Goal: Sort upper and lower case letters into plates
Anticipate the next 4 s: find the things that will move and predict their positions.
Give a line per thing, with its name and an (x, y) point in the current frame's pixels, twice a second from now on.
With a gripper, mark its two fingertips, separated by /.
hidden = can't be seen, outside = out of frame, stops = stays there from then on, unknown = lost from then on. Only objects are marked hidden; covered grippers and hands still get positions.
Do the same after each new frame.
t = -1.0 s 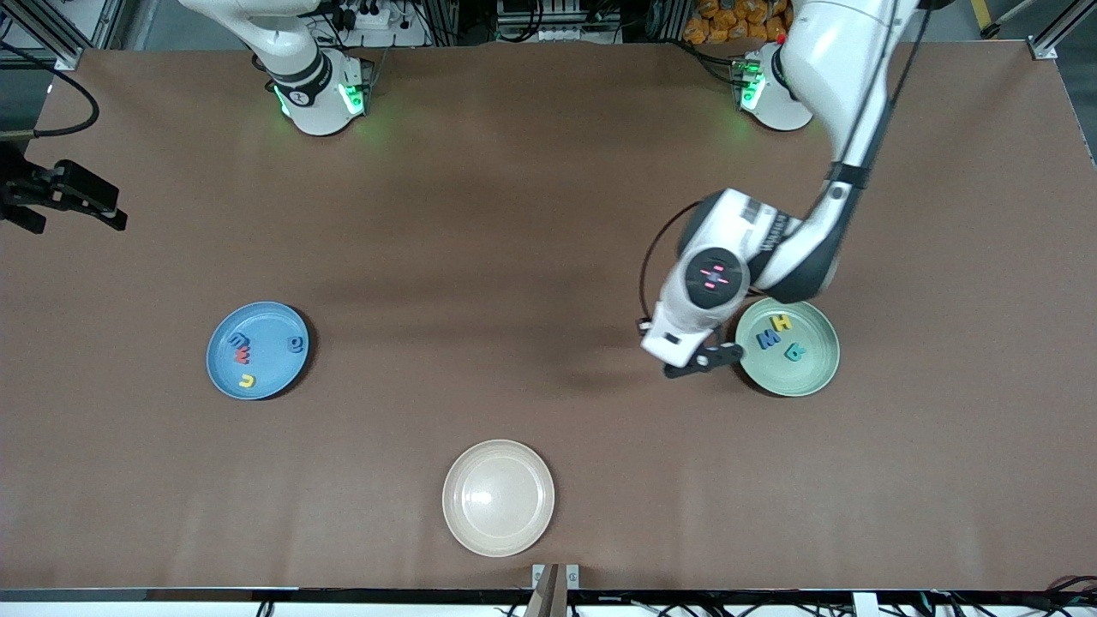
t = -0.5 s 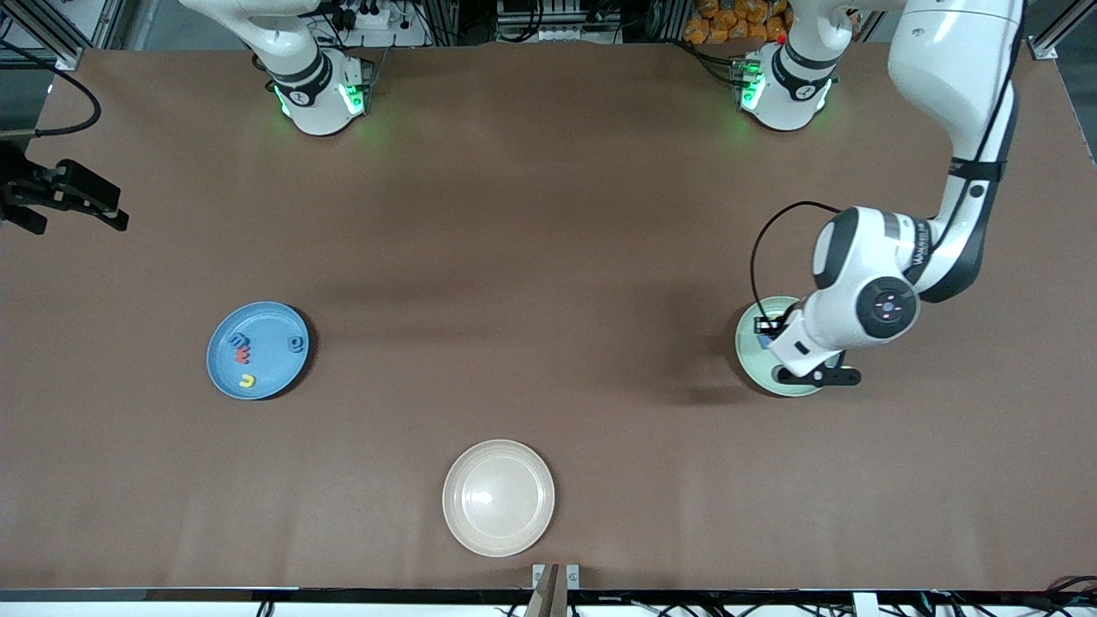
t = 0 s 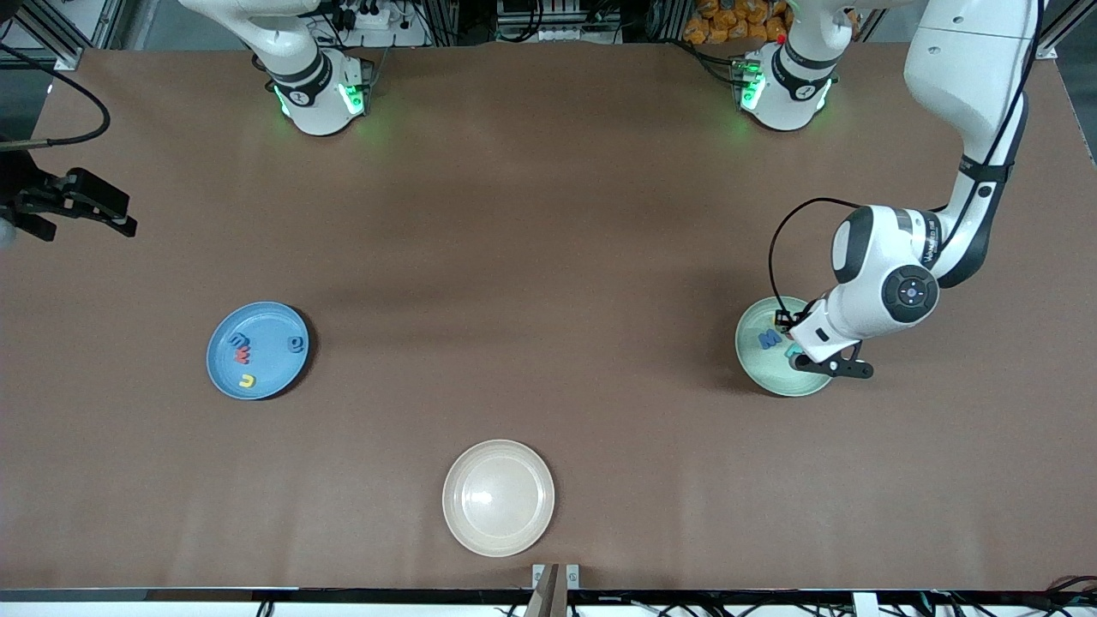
robot's left gripper: (783, 330)/(801, 332) (780, 328)/(807, 332) (764, 339)/(811, 344) (771, 346)/(823, 349) (828, 327)/(890, 328) (880, 271)/(949, 269) (892, 244)/(962, 241) (939, 233)/(1009, 226) (954, 235)/(1024, 227)

